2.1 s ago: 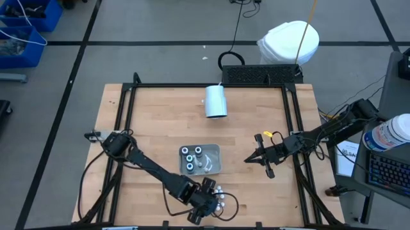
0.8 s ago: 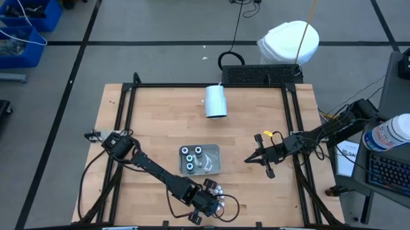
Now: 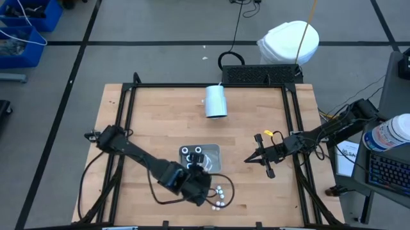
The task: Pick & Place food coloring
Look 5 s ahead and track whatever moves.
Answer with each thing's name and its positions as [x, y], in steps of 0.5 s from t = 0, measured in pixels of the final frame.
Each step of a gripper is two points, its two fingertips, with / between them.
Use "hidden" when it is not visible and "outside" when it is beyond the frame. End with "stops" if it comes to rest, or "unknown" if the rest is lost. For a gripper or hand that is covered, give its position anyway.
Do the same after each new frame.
robot's left gripper: [205, 172]/[205, 175] [206, 161]/[205, 163] [206, 164]/[206, 167] [203, 167]/[202, 170] [200, 168]/[200, 171] [200, 169]/[200, 172] [202, 169]/[202, 175] [210, 175]/[207, 182] [204, 219]/[204, 219] [213, 213]/[212, 213] [189, 177]/[189, 177]

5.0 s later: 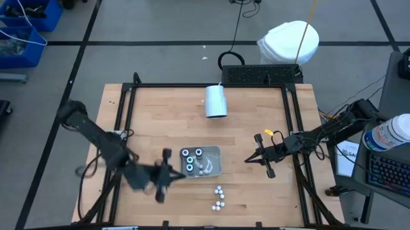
robot's left gripper: [189, 177]/[189, 177] [179, 156]/[179, 156] [176, 148]/[176, 149] [177, 149]/[177, 151] stops
robot's right gripper: [244, 162]/[244, 162] [244, 165]/[244, 165] [228, 165]/[228, 165] [207, 199]/[206, 196] [209, 206]/[205, 200] [217, 200]/[214, 193] [212, 200]/[210, 194] [212, 213]/[209, 206] stops

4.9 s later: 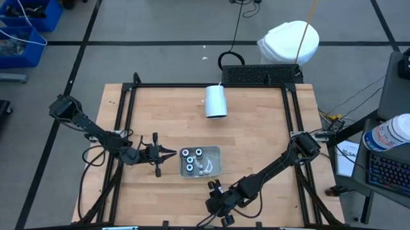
robot's right gripper: [211, 211]/[209, 204] [213, 213]/[211, 206] [212, 212]/[211, 207] [211, 210]/[210, 207] [207, 212]/[207, 210] [199, 179]/[199, 177] [200, 164]/[200, 161] [202, 162]/[202, 160] [203, 162]/[202, 160] [203, 160]/[203, 158] [203, 164]/[203, 162]

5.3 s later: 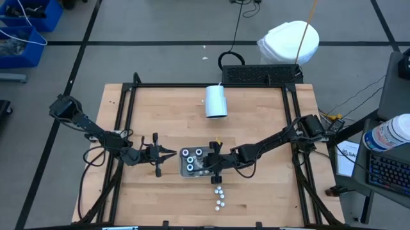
robot's left gripper: [177, 152]/[178, 154] [177, 152]/[178, 154] [177, 152]/[178, 154] [177, 152]/[178, 154] [177, 152]/[178, 154] [177, 152]/[177, 154] [177, 152]/[177, 154] [178, 154]/[178, 156] [200, 185]/[199, 187] [218, 216]/[218, 218] [222, 209]/[224, 219]
robot's right gripper: [202, 165]/[202, 162] [204, 164]/[204, 162] [204, 164]/[204, 162] [202, 166]/[202, 161] [206, 165]/[205, 159] [227, 203]/[226, 201] [234, 199]/[234, 199] [239, 178]/[239, 178] [247, 170]/[247, 170] [250, 169]/[250, 169] [251, 169]/[251, 169]

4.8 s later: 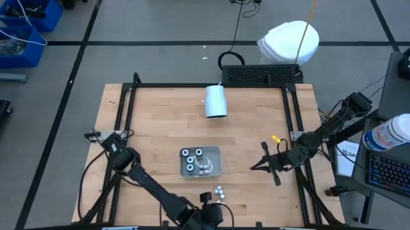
robot's left gripper: [223, 213]/[224, 220] [216, 203]/[220, 216] [215, 203]/[219, 215] [217, 200]/[221, 212] [216, 200]/[220, 212] [217, 200]/[221, 211] [217, 202]/[220, 210] [220, 206]/[222, 213] stops

